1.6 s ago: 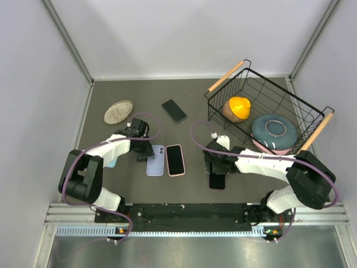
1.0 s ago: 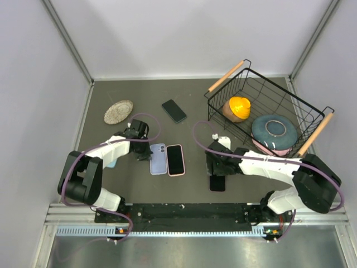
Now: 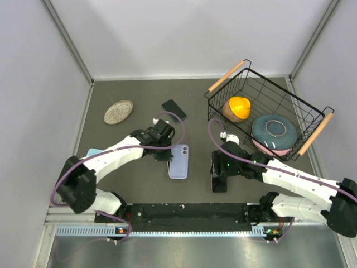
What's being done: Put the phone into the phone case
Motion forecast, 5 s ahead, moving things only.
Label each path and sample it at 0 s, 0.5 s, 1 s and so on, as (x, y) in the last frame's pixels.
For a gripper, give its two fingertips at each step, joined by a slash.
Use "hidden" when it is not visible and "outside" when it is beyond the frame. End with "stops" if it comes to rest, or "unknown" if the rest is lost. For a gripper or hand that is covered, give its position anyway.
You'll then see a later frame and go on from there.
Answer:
lavender phone case: (178, 161) (194, 167) (204, 170) (204, 170) (204, 170) (205, 171) (204, 171) (204, 171) (206, 172) stops
black phone with purple rim: (219, 176) (221, 178) (219, 177) (211, 171) (204, 167) (205, 168) (205, 168) (205, 169) (206, 171) stops
robot's left gripper: (171, 160)/(171, 160) (193, 166)/(193, 166) (186, 163)/(200, 161) (153, 152)/(168, 147) (150, 155)/(166, 150) (150, 158)/(166, 154) (150, 158)/(166, 154) (150, 158)/(166, 154) (151, 159)/(166, 155) (155, 159)/(170, 155) (172, 160)/(184, 158)
robot's right gripper: (213, 172)/(226, 170) (216, 174)/(229, 172) (215, 173)/(228, 172) (201, 161)/(214, 162) (198, 163)/(211, 163) (198, 163)/(211, 163) (199, 164)/(212, 163) (199, 165)/(211, 163) (200, 168)/(213, 166) (199, 166)/(213, 164) (209, 171)/(221, 170)

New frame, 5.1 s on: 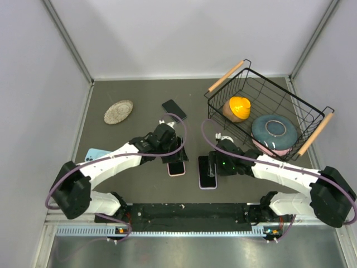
robot's left gripper: (178, 161)/(187, 159) (193, 162)/(198, 161) (199, 166)/(201, 165) (200, 166)/(201, 166) (196, 168)/(203, 167) (200, 168)/(202, 168) (201, 168)/(203, 168) stops
robot's right gripper: (210, 173)/(221, 172) (213, 176)/(222, 177) (210, 173)/(218, 174) (208, 173)/(216, 174) (209, 173)/(217, 174) (208, 173)/(216, 175) (210, 171)/(216, 174) (208, 174)/(214, 177) (208, 174)/(215, 177) (209, 171)/(216, 175) (210, 168)/(216, 172)

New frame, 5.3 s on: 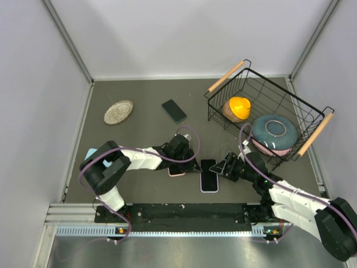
lavender phone case: (209, 176) (212, 180) (213, 180) (213, 180) (208, 178) (211, 178) (210, 177) (205, 164) (202, 156) (201, 158) (200, 160)
black phone with purple rim: (209, 176) (212, 179) (213, 180) (213, 180) (207, 178) (211, 178) (210, 176) (205, 164) (202, 156) (201, 158) (200, 160)
robot's left gripper: (202, 172)/(202, 172) (205, 183)/(205, 183) (200, 185)/(205, 183) (202, 183)/(204, 183) (202, 184)/(202, 184) (202, 184)/(203, 184) (198, 181)/(203, 181) (180, 153)/(188, 152) (189, 152)/(192, 152) stops
robot's right gripper: (210, 169)/(217, 172) (212, 172)/(221, 175) (215, 175)/(225, 178) (212, 176)/(221, 178) (204, 172)/(210, 175) (208, 177)/(214, 179) (212, 179)/(212, 179) (207, 161)/(207, 161) (204, 159)/(204, 159) (202, 161)/(202, 161) (202, 164)/(202, 164)

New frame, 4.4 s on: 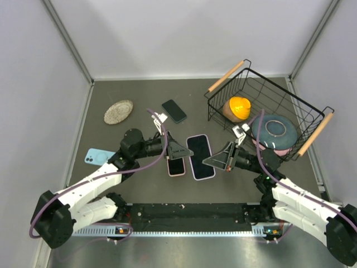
lavender phone case: (201, 157) (200, 159) (200, 161) (199, 164) (198, 167) (197, 169) (198, 171) (200, 173) (201, 171) (202, 167) (202, 163)
black phone with purple rim: (201, 157) (200, 159) (200, 161) (199, 164) (198, 167) (197, 169) (198, 171) (200, 173) (201, 171) (202, 167) (202, 163)
robot's right gripper: (203, 160)/(203, 160) (202, 163)/(202, 163) (201, 165)/(201, 165) (201, 168)/(201, 167) (198, 160)/(199, 159) (198, 156)/(199, 155) (201, 159)/(201, 159) (203, 161)/(203, 161) (204, 161)/(204, 161) (205, 165)/(205, 164) (205, 160)/(205, 160)

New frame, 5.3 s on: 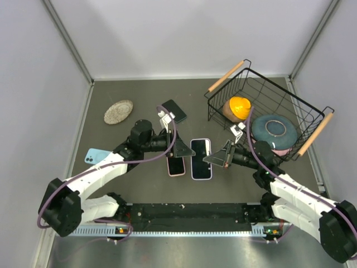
lavender phone case: (201, 159) (201, 158) (200, 159) (199, 159) (200, 158) (201, 156) (201, 157) (201, 157) (201, 158) (199, 161) (197, 165)
black phone with purple rim: (201, 159) (201, 158) (200, 159) (199, 159) (200, 158) (201, 156) (201, 157) (201, 157) (201, 158) (199, 161) (197, 165)
robot's left gripper: (190, 153)/(195, 153) (195, 156)/(195, 156) (194, 157)/(194, 157) (190, 158)/(195, 158) (196, 158)/(196, 158) (197, 156)/(197, 156) (197, 157)/(198, 157) (196, 158)/(197, 158) (196, 157)/(197, 157) (193, 163)/(194, 163) (195, 164)/(196, 163)
robot's right gripper: (204, 158)/(204, 158) (203, 157)/(203, 157) (203, 158)/(203, 158) (202, 158)/(202, 158) (202, 157)/(203, 158) (201, 151)/(205, 151) (202, 148)/(206, 148) (206, 148)/(206, 148) (208, 147)/(208, 147) (206, 143)/(218, 143) (213, 144)/(227, 143)

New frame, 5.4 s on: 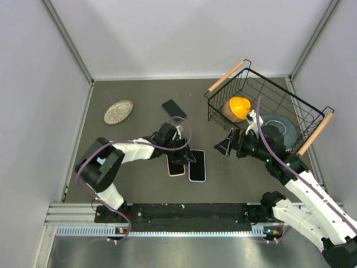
dark phone with green rim: (174, 111) (174, 111) (174, 111) (174, 111) (174, 111) (174, 111) (174, 111) (174, 111) (171, 112) (169, 112) (166, 112)
robot's left gripper: (189, 163)/(195, 161) (170, 137)/(184, 133) (144, 149)/(158, 142) (138, 152)/(151, 145) (136, 153)/(149, 145) (150, 129)/(164, 120) (171, 108)/(182, 102) (184, 101)/(194, 96) (182, 109)/(193, 104) (173, 118)/(185, 114) (156, 108)/(173, 109)
robot's right gripper: (215, 146)/(229, 145) (218, 150)/(218, 150) (207, 153)/(207, 153) (204, 153)/(204, 153) (204, 154)/(204, 154) (203, 153)/(208, 152) (209, 142)/(221, 138) (215, 142)/(232, 137) (216, 142)/(233, 138) (219, 143)/(236, 139) (219, 144)/(236, 140)

